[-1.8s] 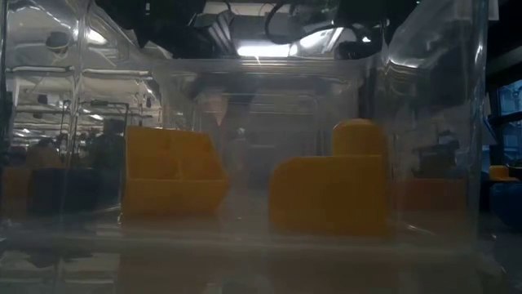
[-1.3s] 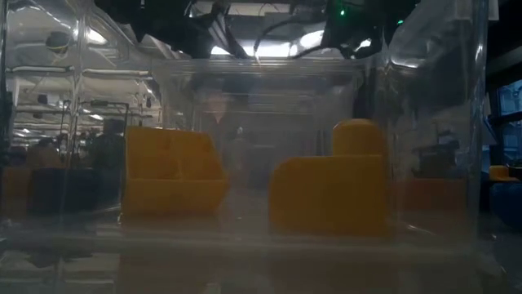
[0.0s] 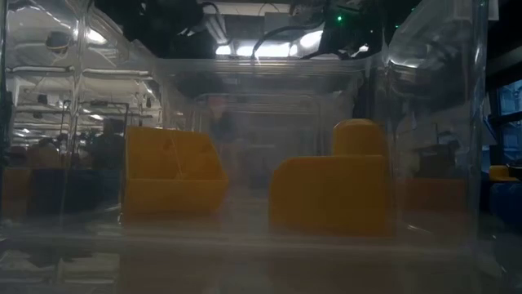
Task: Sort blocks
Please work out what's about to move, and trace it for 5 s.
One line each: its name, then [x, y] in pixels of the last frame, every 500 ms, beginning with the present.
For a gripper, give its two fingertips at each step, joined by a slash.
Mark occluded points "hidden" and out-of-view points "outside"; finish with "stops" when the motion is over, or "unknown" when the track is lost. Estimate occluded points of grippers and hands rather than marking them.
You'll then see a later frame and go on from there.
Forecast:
clear plastic bin: [261, 137] [261, 136] [261, 136] [261, 136] [261, 136] [261, 136] [261, 136] [261, 136] [260, 131] [254, 114] [255, 117]
small red block: hidden hidden hidden hidden hidden hidden hidden hidden hidden [227, 156] [255, 169]
robot's right gripper: [366, 153]/[359, 152] [366, 153]/[359, 152] [367, 153]/[360, 153] [362, 138]/[354, 140] [359, 142]/[352, 142] [361, 154]/[355, 153] [356, 154]/[350, 153] [359, 156]/[350, 154] [364, 161]/[353, 159] [366, 171]/[357, 168] [364, 170]/[359, 169]

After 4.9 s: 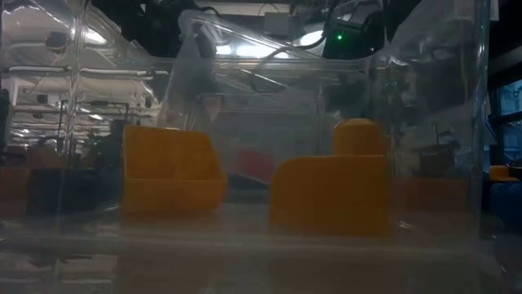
clear plastic bin: [254, 114] [259, 129] [258, 138] stops
small red block: [255, 166] [253, 181] [254, 184] [254, 185] [254, 185] [254, 185] hidden hidden hidden hidden hidden
long red block: hidden hidden [365, 100] [344, 91] [308, 75] [271, 60] [255, 142] [253, 163] stops
robot's left gripper: [218, 109]/[223, 103] [218, 109]/[223, 103] [221, 97]/[226, 90] [180, 65]/[184, 57] [124, 92]/[129, 86] [116, 116]/[120, 113] [116, 132]/[117, 132] [120, 143]/[120, 144] [128, 140]/[143, 138] [57, 134]/[78, 132] [36, 133]/[57, 135]
robot's right gripper: [364, 170]/[358, 169] [373, 163]/[366, 164] [372, 113]/[365, 117] [336, 35]/[333, 43] [278, 11]/[277, 21] [265, 38]/[259, 49] [267, 47]/[259, 61] [299, 42]/[288, 53] [319, 42]/[303, 47] stops

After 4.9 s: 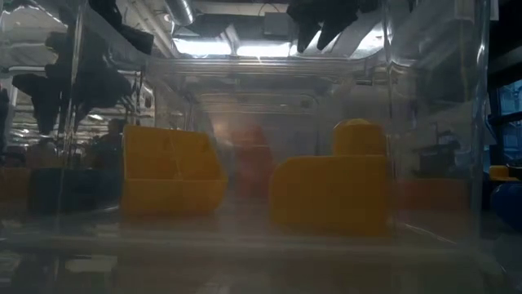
yellow rectangular block: [45, 163] [45, 163] [45, 163] [45, 163] [45, 163] [45, 163] [45, 163] [45, 163] [53, 161] [95, 117] [183, 10]
robot's left gripper: [43, 133]/[64, 134] [44, 135]/[64, 139] [43, 147]/[64, 150] [38, 149]/[60, 152] [28, 142]/[52, 141] [39, 148]/[62, 149] [36, 157]/[60, 158] [32, 160]/[53, 161] [32, 157]/[46, 158] [78, 107]/[90, 102] outside
robot's right gripper: [321, 42]/[302, 46] [321, 42]/[302, 46] [321, 42]/[302, 46] [321, 42]/[302, 46] [321, 42]/[302, 46] [320, 42]/[301, 45] [320, 42]/[301, 45] [320, 42]/[301, 45] [320, 42]/[301, 45] [337, 51]/[318, 53] [359, 51]/[343, 54]

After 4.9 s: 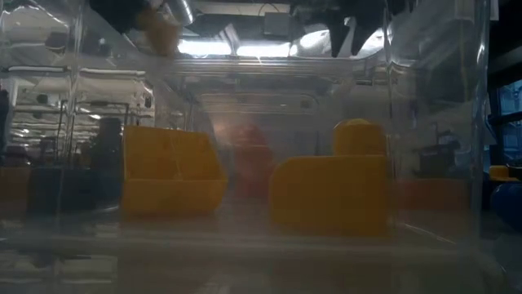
yellow rectangular block: [158, 33] [209, 3] [225, 69] [236, 153] [243, 203] stops
robot's left gripper: [147, 26]/[153, 11] outside outside outside outside outside outside outside [180, 0]/outside [203, 17]/outside [189, 57]/[192, 37]
robot's right gripper: [357, 49]/[339, 52] [364, 77]/[349, 80] [364, 129]/[346, 130] [368, 162]/[347, 160] [366, 174]/[347, 169] [369, 182]/[350, 178] [366, 186]/[352, 183] [374, 184]/[366, 183] [380, 155]/[371, 156] [349, 92]/[342, 95] [325, 30]/[313, 35]

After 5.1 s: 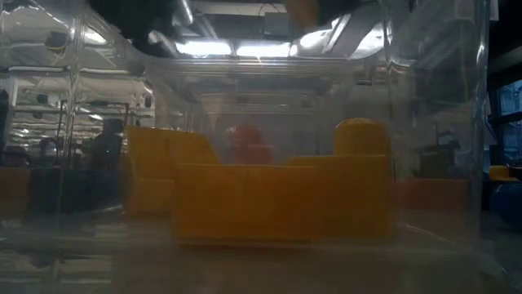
yellow rectangular block: [243, 203] [243, 203] [243, 203] [247, 204] [254, 204] stops
robot's left gripper: [179, 67]/[183, 49] [143, 91]/[145, 77] [121, 104]/[123, 92] [65, 111]/[64, 101] [12, 104]/[32, 101] [37, 101]/[17, 86] [40, 122]/[6, 114] [34, 151]/outside [23, 159]/outside [27, 169]/outside [31, 158]/outside
robot's right gripper: [319, 15]/[307, 20] outside outside outside outside stops

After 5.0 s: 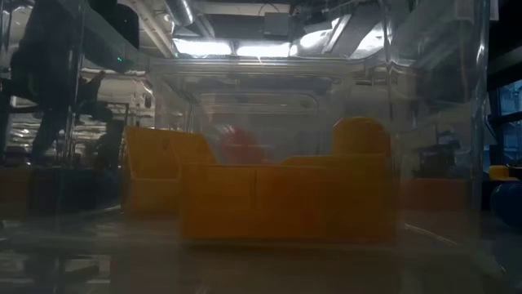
robot's left gripper: [31, 158]/outside [11, 166]/outside [34, 173]/outside [30, 178]/outside [19, 178]/outside [28, 125]/[5, 122] [156, 49]/[154, 46] [236, 73]/[243, 73] [234, 81]/[244, 81] [233, 60]/[242, 55] [233, 61]/[242, 55]
robot's right gripper: outside outside outside outside outside outside outside [335, 4]/[320, 6] [362, 63]/[351, 69] [421, 105]/[402, 119] [406, 120]/[400, 131]

